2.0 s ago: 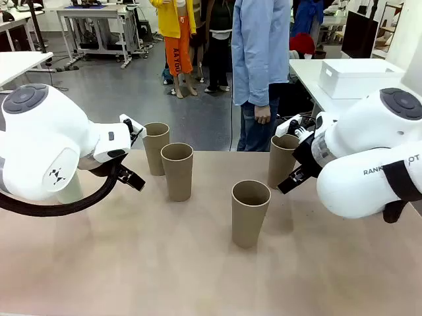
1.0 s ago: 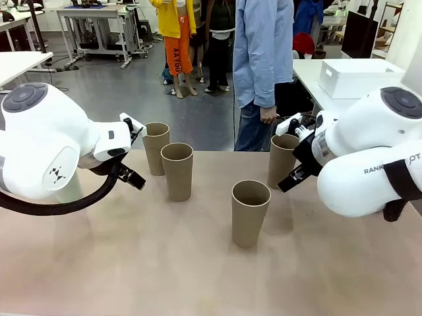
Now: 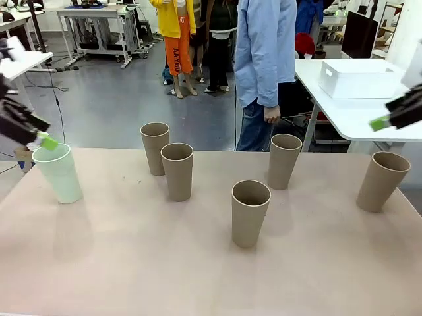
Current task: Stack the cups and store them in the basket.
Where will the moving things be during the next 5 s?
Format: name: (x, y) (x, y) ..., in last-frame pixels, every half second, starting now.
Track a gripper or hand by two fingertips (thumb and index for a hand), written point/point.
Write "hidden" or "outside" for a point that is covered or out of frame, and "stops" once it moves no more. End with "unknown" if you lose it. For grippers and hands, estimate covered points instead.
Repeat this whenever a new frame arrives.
hand on the left: (280, 119)/(275, 122) (280, 119)/(276, 122) (280, 119)/(275, 122) (277, 117)/(273, 121) (249, 114)/(245, 117) (222, 121)/(217, 123) (189, 135)/(184, 138) (161, 140)/(156, 144) (158, 140)/(154, 144) (155, 141)/(151, 145) (153, 143)/(149, 147)
hand on the right: outside outside outside outside outside outside outside (244, 132)/(246, 136) (240, 139)/(241, 143) (241, 138)/(244, 141) (246, 139)/(248, 142)
robot's left gripper: (49, 146)/(44, 128) (18, 142)/(24, 120) (31, 143)/(38, 120) (23, 143)/(30, 119) stops
robot's right gripper: (391, 112)/(377, 128) (415, 118)/(411, 136) (421, 119)/(418, 136) stops

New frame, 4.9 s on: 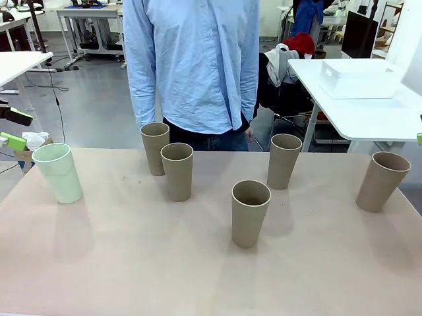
hand on the right: (247, 139)/(250, 142) (239, 140)/(241, 144) (236, 147)/(239, 151) stops
robot's left gripper: (23, 144)/(30, 120) (23, 144)/(30, 120) (23, 144)/(30, 120) (17, 141)/(26, 118) outside/(17, 113) (4, 146)/(26, 125) (4, 147)/(25, 126) outside/(13, 139) (14, 164)/(27, 143) (23, 167)/(34, 148) (33, 177)/(45, 158)
robot's right gripper: (421, 121)/(417, 139) (421, 121)/(417, 139) (421, 121)/(418, 139) outside/(420, 135) outside (412, 131)/outside (416, 133)/outside outside (406, 167)/outside (400, 171)/(418, 188) (397, 172)/(415, 189)

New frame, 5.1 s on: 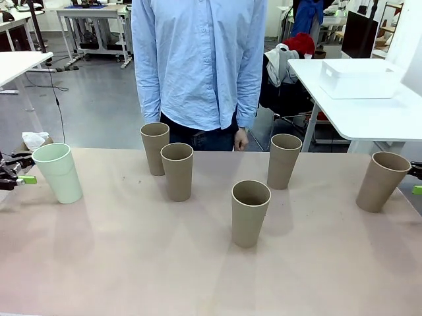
robot's left gripper: (36, 180)/(48, 161) (41, 185)/(54, 167) (50, 186)/(62, 168) (56, 187)/(68, 170) (57, 188)/(72, 170) (66, 188)/(80, 171) (67, 186)/(82, 168) (66, 185)/(82, 167) (64, 185)/(80, 167) (71, 183)/(81, 171) (68, 185)/(82, 168)
robot's right gripper: (396, 172)/(413, 189) (386, 174)/(401, 192) (378, 171)/(388, 189) (372, 174)/(382, 192) (368, 176)/(378, 194) (367, 177)/(377, 194) (363, 175)/(373, 192) (361, 175)/(372, 191) (361, 176)/(372, 191) (359, 179)/(366, 189) (360, 178)/(370, 191)

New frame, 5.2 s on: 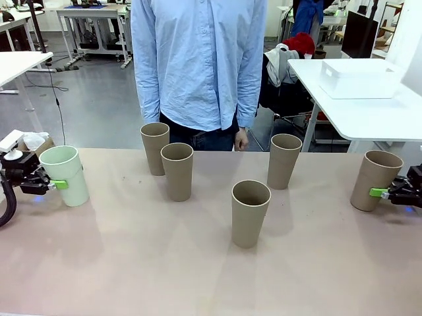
mint green cup: (65, 176) (61, 169) (63, 172) (63, 175) (57, 170) stops
brown cup: (375, 180) (385, 174) (385, 172) (373, 166) (360, 168) stops
brown cup: (156, 149) (156, 149) (156, 149) (156, 149) (156, 149) (156, 149) (156, 149) (156, 149) (156, 148) (121, 97) (78, 78)
brown cup: (284, 161) (284, 161) (284, 161) (284, 161) (284, 161) (284, 161) (284, 161) (284, 161) (283, 160) (325, 102) (361, 82)
hand on the left: (158, 140)/(154, 144) (159, 140)/(154, 144) (159, 140)/(155, 144) (160, 140)/(155, 144) (160, 140)/(155, 144) (160, 140)/(156, 144) (164, 126)/(159, 128) (172, 114)/(162, 118) (171, 126)/(157, 136) (139, 77)/(110, 69) (100, 57)/(55, 39)
hand on the right: (235, 147)/(239, 151) (236, 147)/(240, 151) (236, 147)/(240, 151) (237, 147)/(241, 151) (237, 147)/(241, 151) (237, 147)/(241, 151) (242, 139)/(247, 143) (258, 129)/(271, 133) (270, 134)/(286, 144) (308, 80)/(342, 74) (340, 61)/(389, 45)
robot's left gripper: (67, 185)/(82, 168) (61, 177)/(77, 158) (73, 188)/(89, 166) (70, 188)/(83, 164) (63, 180)/(75, 157) stops
robot's right gripper: (360, 178)/(370, 191) (371, 168)/(380, 184) (366, 170)/(373, 189) (356, 162)/(361, 181) (338, 163)/(344, 181) stops

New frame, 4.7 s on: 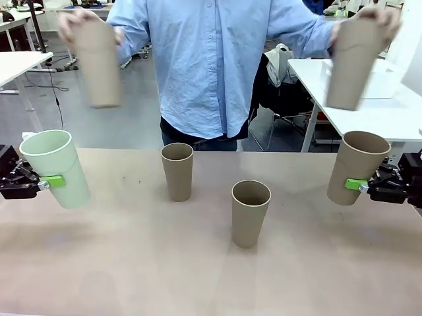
brown cup: (98, 63) (65, 88) (39, 114) (45, 139) (47, 149) stops
brown cup: (353, 64) (367, 94) (376, 122) (369, 141) (366, 149) stops
brown cup: (177, 172) (177, 172) (177, 172) (177, 172) (177, 172) (177, 172) (162, 158) (90, 97) (33, 52) (29, 82) (36, 121)
brown cup: (249, 213) (249, 213) (249, 213) (249, 213) (249, 213) (249, 211) (262, 188) (332, 113) (390, 59) (387, 87) (376, 122)
hand on the left: (119, 43)/(80, 23) (88, 66)/(37, 50) (61, 84)/(4, 74) (55, 84)/(11, 82) (148, 108)/(125, 116) (186, 145)/(179, 157) (172, 129)/(160, 139) (106, 62)/(73, 62) (53, 16)/(2, 3) (49, 49)/(0, 32) (56, 89)/(2, 81)
hand on the right: (332, 43)/(378, 24) (344, 72)/(396, 60) (353, 97)/(407, 92) (350, 108)/(388, 105) (290, 126)/(320, 132) (232, 179)/(247, 208) (248, 157)/(262, 180) (315, 81)/(348, 80) (370, 27)/(419, 7) (365, 57)/(421, 46) (352, 95)/(415, 98)

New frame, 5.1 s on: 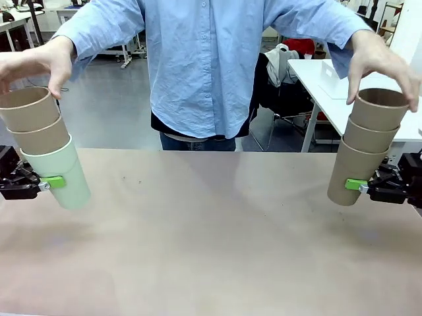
hand on the left: (57, 97)/(2, 92) (93, 81)/(85, 90) (150, 132)/(144, 134) (163, 145)/(157, 149) (161, 145)/(155, 148) (153, 147)/(147, 149) (152, 146)/(145, 149) (158, 145)/(151, 147) (168, 146)/(162, 150) (182, 146)/(176, 152) (219, 144)/(213, 148)
hand on the right: (349, 103)/(413, 109) (312, 82)/(334, 83) (249, 141)/(254, 144) (240, 146)/(244, 149) (240, 142)/(242, 145) (243, 137)/(246, 140) (243, 139)/(245, 142) (241, 146)/(244, 149) (245, 136)/(248, 139) (240, 115)/(242, 119) outside

